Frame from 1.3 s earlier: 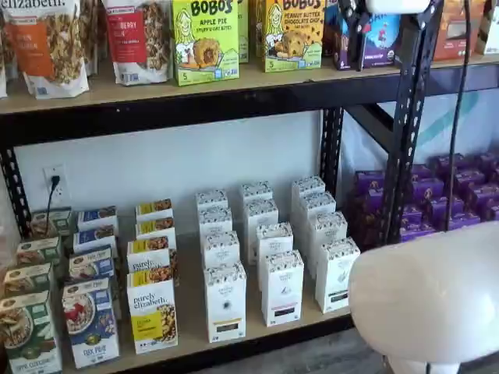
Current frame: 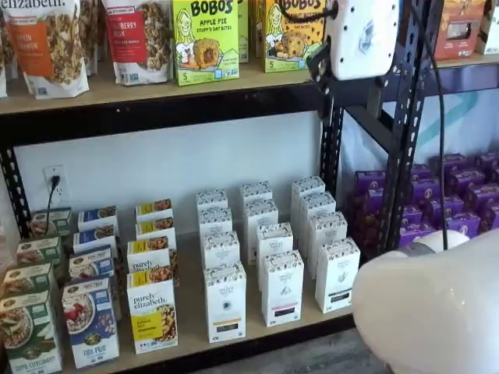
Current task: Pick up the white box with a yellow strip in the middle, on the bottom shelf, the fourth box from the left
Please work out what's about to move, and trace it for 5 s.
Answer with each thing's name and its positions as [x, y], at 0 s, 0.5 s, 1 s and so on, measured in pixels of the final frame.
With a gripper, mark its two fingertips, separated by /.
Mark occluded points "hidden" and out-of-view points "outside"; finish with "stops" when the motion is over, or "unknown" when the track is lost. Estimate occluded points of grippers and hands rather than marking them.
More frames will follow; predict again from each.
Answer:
gripper: [326, 118]/[371, 111] [313, 155]/[357, 147] [296, 181]/[337, 174] [282, 202]/[321, 194] [272, 218]/[310, 209] [260, 230]/[297, 222] [252, 241]/[288, 233] [242, 248]/[277, 239] [239, 253]/[272, 243] [241, 259]/[272, 249] [235, 262]/[266, 253]

